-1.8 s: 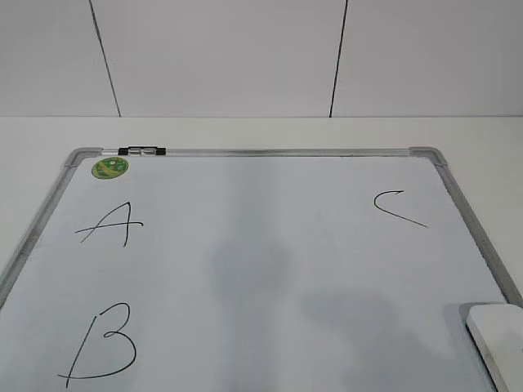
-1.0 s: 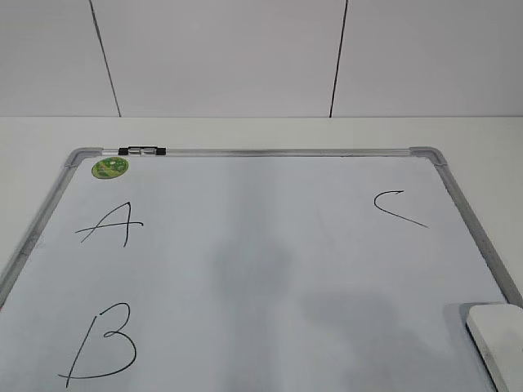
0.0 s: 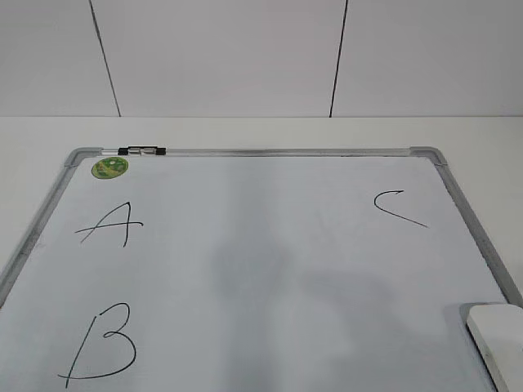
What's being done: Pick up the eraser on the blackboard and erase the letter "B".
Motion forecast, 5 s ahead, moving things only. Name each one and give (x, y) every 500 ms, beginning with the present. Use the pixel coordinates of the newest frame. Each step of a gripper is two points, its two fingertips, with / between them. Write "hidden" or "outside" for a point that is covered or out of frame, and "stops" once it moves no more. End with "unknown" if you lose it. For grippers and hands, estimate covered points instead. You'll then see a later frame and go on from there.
robot's left gripper: outside outside outside outside/(7, 181) (32, 180)/(50, 183) (30, 200)/(47, 202) (44, 204)/(61, 204) (46, 211)/(63, 211) (54, 211)/(58, 211) stops

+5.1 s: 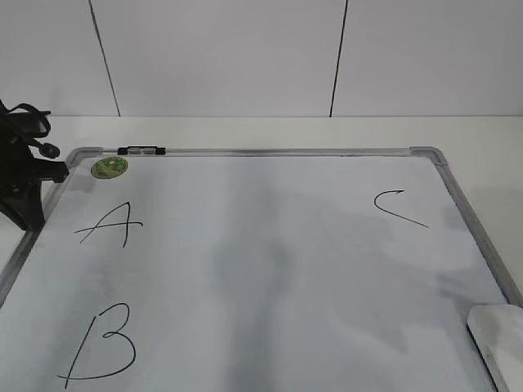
white rectangular eraser: (513, 358) (513, 358) (513, 358) (515, 358) (518, 358) (502, 335) (477, 302) (401, 289) (262, 301) (196, 322) (165, 347)
robot's right gripper: outside (508, 365)/outside (492, 370)/outside (495, 381)/outside (500, 381)/outside (501, 374)/outside (504, 318)/outside (374, 292)/(421, 275) (224, 303)/(267, 274) (168, 326)/(210, 294) (110, 370)/(158, 334)

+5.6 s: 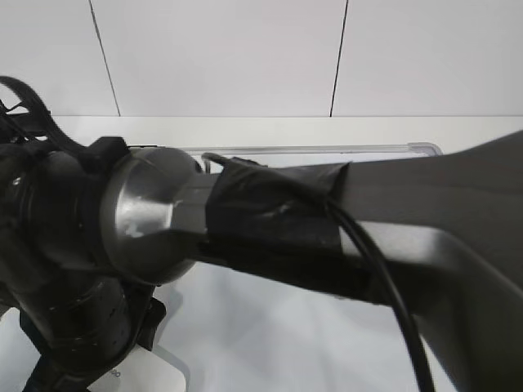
white rectangular eraser: (131, 376) (141, 360) (169, 314) (160, 317) (101, 385) (98, 370) (151, 297) (147, 299) (74, 390) (80, 376) (120, 327)
robot's right gripper: outside/(131, 356) outside/(145, 353) (149, 327)/(190, 293) (147, 327)/(188, 293) outside/(101, 371) outside/(110, 357) (130, 311)/(172, 281) (121, 323)/(161, 288) outside/(80, 381) outside/(96, 361) (98, 339)/(143, 304)

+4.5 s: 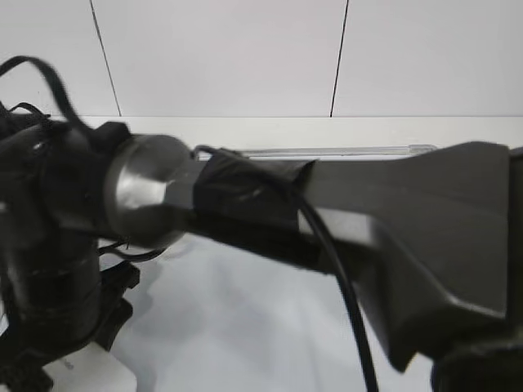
white rectangular eraser: (80, 376) (122, 325) (155, 295) (229, 270) (360, 246) (462, 235) (498, 222) (497, 225) (491, 232) (485, 240) (479, 247)
robot's right gripper: outside/(97, 359) (98, 338)/(144, 304) (119, 315)/(162, 280) (165, 271)/(210, 241) (314, 241)/(357, 233) (426, 231)/(471, 233) (463, 217)/(507, 220) (466, 223)/(509, 222) (455, 234)/(497, 235) (450, 244)/(491, 245) (448, 241)/(498, 242)

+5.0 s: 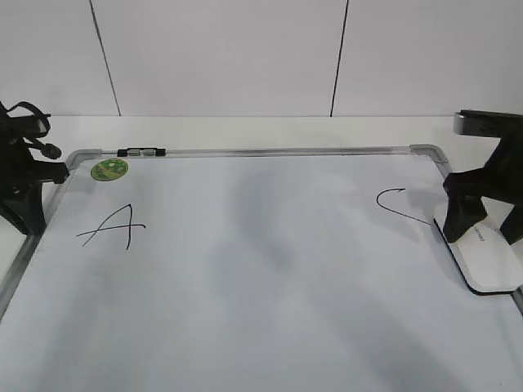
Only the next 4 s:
robot's left gripper: (58, 216)/(62, 216) (57, 216)/(62, 216) (55, 204)/(77, 203) (54, 167)/(77, 166) (8, 61)/(33, 59) outside outside stops
robot's right gripper: (448, 241)/(498, 242) (459, 212)/(511, 213) (472, 177)/(521, 180) (509, 122)/outside outside outside stops

